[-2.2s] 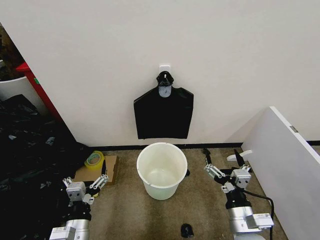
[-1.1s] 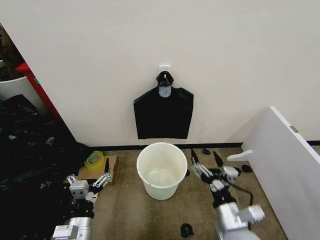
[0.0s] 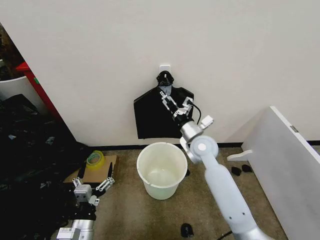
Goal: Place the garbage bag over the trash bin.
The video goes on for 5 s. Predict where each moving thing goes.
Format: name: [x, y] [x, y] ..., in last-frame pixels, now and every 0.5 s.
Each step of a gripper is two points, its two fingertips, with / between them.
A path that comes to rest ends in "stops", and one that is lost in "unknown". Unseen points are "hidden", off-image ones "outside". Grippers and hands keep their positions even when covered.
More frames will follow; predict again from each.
black garbage bag: [163, 111] [163, 111] [163, 111] [165, 111] [166, 114] [164, 124] [162, 134] [164, 131] [166, 128] [167, 125] [167, 125]
robot's left gripper: [86, 164]/[110, 164] [85, 164]/[109, 164] [85, 162]/[109, 162] [86, 163]/[111, 162] [89, 163]/[113, 162] [90, 161]/[114, 161] [91, 161]/[114, 161] [97, 150]/[120, 152] [120, 124]/[142, 134] [142, 114]/[160, 125] [158, 119]/[173, 131]
robot's right gripper: [165, 97]/[158, 88] [167, 94]/[163, 89] [166, 91]/[166, 91] [168, 112]/[168, 112] [169, 146]/[168, 146] [161, 174]/[161, 174] [154, 192]/[154, 192] [168, 166]/[168, 166] [163, 155]/[163, 155] [166, 152]/[165, 152] [166, 151]/[166, 152]

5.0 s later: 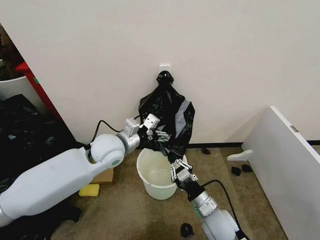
robot's left gripper: [158, 119]/[173, 131] [155, 121]/[165, 128] [158, 124]/[158, 124] [148, 105]/[148, 105] [153, 112]/[155, 113] [160, 122]/[171, 129] [158, 121]/[167, 126] [155, 122]/[158, 123] [149, 120]/[161, 126] [147, 123]/[158, 128] [148, 123]/[151, 124]
robot's right gripper: [166, 151]/[166, 152] [167, 150]/[167, 150] [168, 148]/[168, 149] [172, 145]/[172, 145] [172, 145]/[172, 145] [173, 145]/[173, 145] [176, 144]/[176, 144] [176, 144]/[176, 144] [175, 145]/[175, 145] [177, 144]/[176, 144] [177, 142]/[177, 142]

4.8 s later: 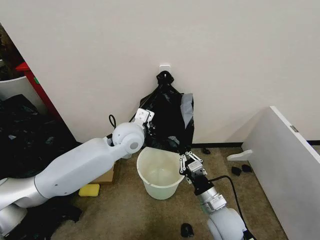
black garbage bag: [166, 124] [165, 124] [161, 122] [160, 119] [161, 119] [161, 120] [161, 122] [162, 131] [164, 145] [167, 149] [172, 153]
robot's left gripper: [148, 123]/[154, 125] [149, 121]/[150, 121] [145, 103]/[145, 103] [144, 103]/[144, 103] [148, 106]/[149, 106] [149, 107]/[149, 107] [148, 106]/[148, 106] [143, 115]/[143, 115] [149, 126]/[149, 126] [151, 126]/[152, 126] [156, 132]/[156, 132]
robot's right gripper: [177, 143]/[177, 143] [178, 142]/[178, 142] [191, 148]/[182, 152] [196, 138]/[181, 136] [187, 126]/[174, 124] [183, 125]/[177, 124] [182, 123]/[182, 123] [179, 134]/[179, 134] [183, 150]/[183, 150] [190, 150]/[190, 150] [196, 143]/[196, 143]

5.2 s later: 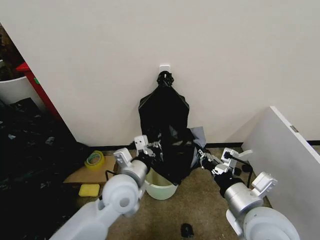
black garbage bag: [174, 154] [170, 156] [166, 159] [162, 161] [162, 170] [162, 176] stops
robot's left gripper: [161, 139]/[161, 139] [144, 143]/[144, 143] [143, 146]/[143, 146] [135, 152]/[135, 152] [131, 165]/[131, 165] [129, 169]/[129, 169] [127, 167]/[128, 167] [117, 165]/[127, 166] [112, 168]/[131, 171] [114, 170]/[133, 173] [120, 159]/[137, 162]
robot's right gripper: [197, 146]/[197, 146] [189, 162]/[189, 162] [181, 165]/[181, 165] [184, 168]/[184, 168] [188, 181]/[187, 181] [186, 189]/[186, 189] [186, 185]/[186, 185] [189, 188]/[180, 187] [191, 188]/[172, 191] [188, 179]/[169, 187] [189, 178]/[170, 185]

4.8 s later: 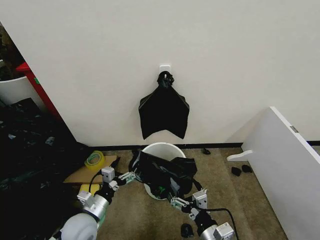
robot's left gripper: [115, 165]/[134, 168] [120, 155]/[131, 161] [122, 157]/[133, 163] [120, 157]/[132, 163] [125, 157]/[137, 165] [127, 158]/[139, 166] [126, 157]/[138, 165] [125, 157]/[137, 167] [121, 157]/[133, 168] [114, 151]/[126, 161] [113, 150]/[126, 157]
robot's right gripper: [188, 179]/[168, 186] [190, 177]/[170, 183] [182, 161]/[163, 173] [194, 177]/[174, 189] [176, 162]/[159, 178] [159, 161]/[148, 172] [157, 164]/[154, 167] [164, 159]/[164, 159] [168, 159]/[168, 159] [166, 158]/[166, 158] [173, 154]/[163, 159]

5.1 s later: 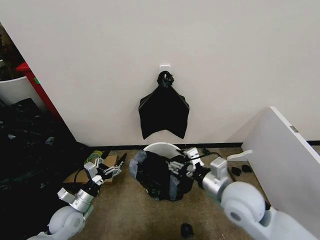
black garbage bag: [163, 175] [163, 175] [163, 175] [163, 175] [151, 169] [150, 169] [152, 166] [154, 164] [152, 166] [150, 168] [148, 170]
white plastic trash bin: [162, 170] [162, 170] [162, 170] [162, 170] [156, 165] [159, 167] [162, 167] [165, 166] [163, 168] [161, 170] [159, 172]
robot's left gripper: [111, 149]/[124, 155] [102, 161]/[120, 165] [98, 167]/[116, 171] [100, 167]/[118, 170] [102, 168]/[120, 170] [98, 166]/[115, 168] [96, 162]/[113, 162] [99, 161]/[115, 161] [98, 162]/[115, 162] [101, 161]/[118, 161] [105, 153]/[121, 151]
robot's right gripper: [176, 151]/[164, 157] [180, 137]/[167, 144] [170, 140]/[159, 149] [165, 143]/[159, 149] [163, 144]/[163, 144] [167, 145]/[167, 145] [186, 149]/[185, 149] [185, 154]/[184, 154] [178, 160]/[177, 160] [186, 153]/[179, 153] [181, 152]/[163, 152]

